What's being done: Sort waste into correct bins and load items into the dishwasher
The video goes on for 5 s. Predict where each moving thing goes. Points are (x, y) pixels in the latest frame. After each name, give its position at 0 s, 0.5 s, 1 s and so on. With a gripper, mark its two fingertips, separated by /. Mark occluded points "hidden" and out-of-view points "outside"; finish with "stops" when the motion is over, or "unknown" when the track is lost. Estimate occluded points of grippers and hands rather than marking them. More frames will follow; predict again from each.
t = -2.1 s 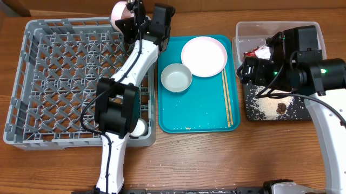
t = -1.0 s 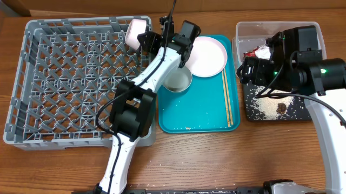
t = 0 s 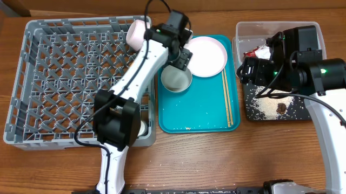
grey bowl: (176, 78) (176, 78) (181, 79) (140, 59) (112, 45) (117, 46) (121, 46) (123, 49) (121, 54) (120, 59) (126, 63)
robot's left gripper: (166, 55)/(183, 62) (165, 67)/(174, 71) (168, 73)/(168, 73) (126, 53)/(126, 53) (101, 53)/(101, 53) (106, 52)/(106, 52) (116, 50)/(116, 50) (116, 49)/(116, 49) (113, 53)/(113, 53) (111, 60)/(111, 60) (122, 62)/(124, 63)

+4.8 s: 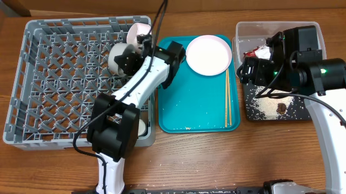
grey bowl: (121, 60) (134, 67) (136, 71) (138, 75) (138, 75) (138, 75) (138, 75) (138, 75) (138, 75) hidden (138, 75)
pink plate: (209, 55) (209, 55) (209, 55) (209, 55) (209, 55) (209, 55) (210, 56) (211, 58) (195, 52) (150, 30) (108, 19)
robot's left gripper: (115, 60)/(115, 60) (126, 67)/(133, 71) (132, 73)/(144, 79) (153, 49)/(175, 54) (179, 50)/(194, 48) (185, 65)/(194, 63) (188, 64)/(193, 62) (190, 63)/(191, 63) (179, 45)/(179, 45) (133, 22)/(133, 22) (75, 22)/(75, 22)

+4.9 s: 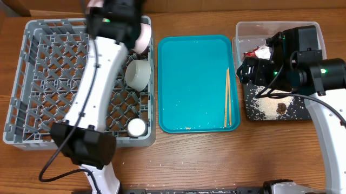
pink plate: (110, 16) (101, 29) (104, 34) (107, 38) stops
robot's left gripper: (84, 20)/(84, 20) (79, 25)/(79, 25) (85, 27)/(94, 29) (87, 24)/(108, 28) (144, 31)/(173, 37) (204, 70)/(229, 72) (211, 86)/(231, 87) (211, 85)/(226, 86) (211, 83)/(228, 84) (212, 83)/(226, 84) (214, 83)/(223, 85)

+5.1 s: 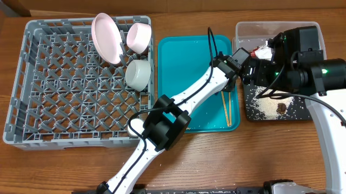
wooden chopstick: (223, 98) (213, 95) (198, 83) (177, 66) (134, 74) (114, 88) (118, 94) (121, 98) stops
robot's left gripper: (213, 84)/(222, 86) (217, 85)/(217, 85) (197, 74)/(198, 74) (180, 50)/(180, 50) (126, 55)/(126, 55) (109, 70)/(109, 70) (108, 80)/(116, 80) (111, 60)/(129, 59) (177, 61)/(195, 63) (208, 71)/(226, 74) (214, 84)/(233, 85)
robot's right gripper: (240, 73)/(268, 78) (240, 73)/(268, 78) (239, 73)/(267, 77) (239, 73)/(267, 77) (239, 73)/(267, 77) (239, 73)/(267, 77) (239, 73)/(267, 77) (239, 73)/(267, 77) (245, 71)/(273, 78) (322, 78)/outside (326, 81)/outside

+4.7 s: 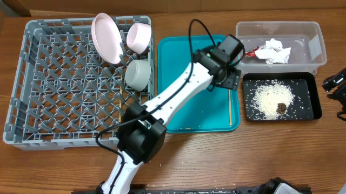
wooden chopstick: (229, 96) (229, 96) (229, 96) (228, 96) (215, 90) (179, 66) (134, 67) (121, 82) (113, 93) (114, 97) (114, 97)
robot's left gripper: (213, 78)/(234, 82) (213, 85)/(231, 86) (219, 90)/(233, 91) (219, 91)/(230, 92) (218, 92)/(219, 92) (177, 55)/(177, 55) (124, 64)/(124, 64) (110, 81)/(110, 81) (105, 86)/(122, 86) (102, 67)/(121, 65) (84, 61)/(116, 57)

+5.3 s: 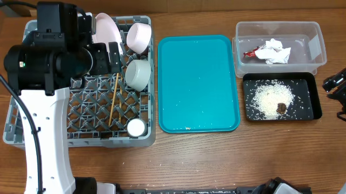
robot's left gripper: (84, 62)/(118, 58) (84, 62)/(118, 58) (84, 62)/(119, 58) (84, 62)/(119, 58) (84, 62)/(119, 58) (84, 62)/(119, 58) (84, 62)/(119, 58) (84, 62)/(118, 58) (61, 59)/(101, 55) (80, 95)/(115, 95) (93, 108)/(125, 111)
robot's right gripper: (326, 81)/outside (266, 87)/(297, 95) (277, 70)/(316, 65) (255, 95)/(286, 89) (249, 109)/(278, 103) (248, 112)/(276, 106) stops

